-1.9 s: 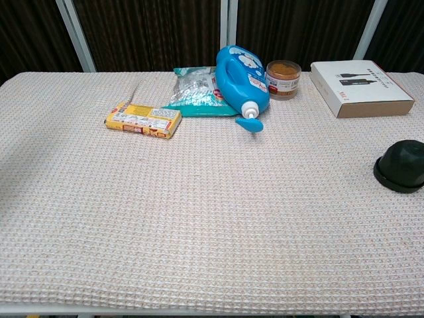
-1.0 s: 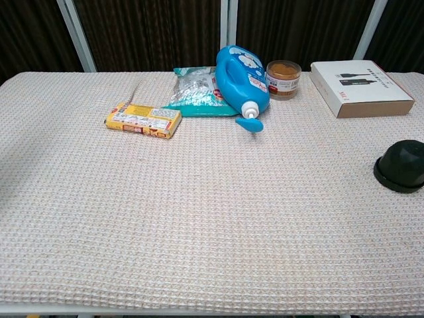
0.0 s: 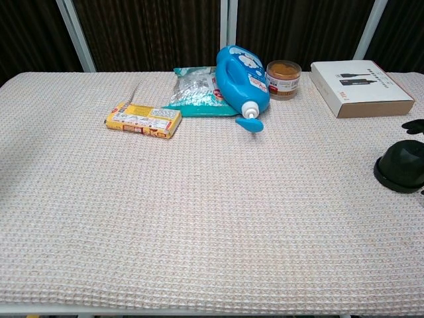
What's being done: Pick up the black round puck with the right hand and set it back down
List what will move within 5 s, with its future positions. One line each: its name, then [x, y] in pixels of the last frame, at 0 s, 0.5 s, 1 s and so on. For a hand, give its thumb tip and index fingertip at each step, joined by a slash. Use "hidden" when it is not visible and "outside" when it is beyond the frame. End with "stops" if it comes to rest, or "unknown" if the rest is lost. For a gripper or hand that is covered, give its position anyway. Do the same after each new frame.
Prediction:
black dome-shaped dice cup cover: [403, 164] [403, 164] [403, 164] [403, 163] [405, 157] [408, 118] hidden hidden hidden [415, 110] [392, 105]
black round dice cup base: [399, 174] [399, 174] [399, 174] [399, 173] [401, 166] [404, 129] hidden hidden hidden [410, 122] [386, 118]
right robot hand: [421, 193]/[403, 126] [407, 193]/[390, 131] [404, 194]/[388, 133] [402, 192]/[387, 131] [404, 185]/[388, 137] [410, 148]/[396, 103] outside outside outside [420, 140]/[400, 95] [393, 135]/[376, 86]

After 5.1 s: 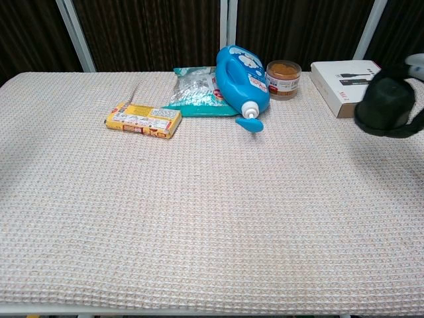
black dome-shaped dice cup cover: [386, 103] [310, 90] [360, 90] [417, 65] [337, 97] [353, 84] [400, 66] [304, 87] hidden [382, 140] [377, 148]
black round dice cup base: [380, 117] [306, 104] [355, 105] [413, 79] [330, 112] [348, 99] [394, 79] [299, 102] hidden [376, 152] [371, 159]
right robot hand: [386, 134]/[370, 83] [314, 121]/[295, 66] [353, 127]/[333, 74] outside [339, 129]/[320, 76] [358, 115]/[337, 61] [405, 97]/[384, 43] [308, 119]/[287, 64] outside [385, 170]/[360, 129] [380, 176]/[355, 136]

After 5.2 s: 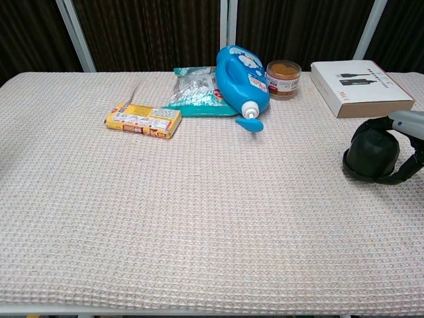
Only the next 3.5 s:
black dome-shaped dice cup cover: [373, 153] [376, 163] [376, 163] [375, 161] [381, 141] [399, 143] [418, 153] [422, 162]
black round dice cup base: [368, 164] [370, 173] [370, 173] [370, 172] stops
right robot hand: [376, 180]/[352, 140] [384, 188]/[351, 123] [381, 184]/[352, 122] [379, 177]/[356, 134] [387, 155]/[366, 117] outside outside outside

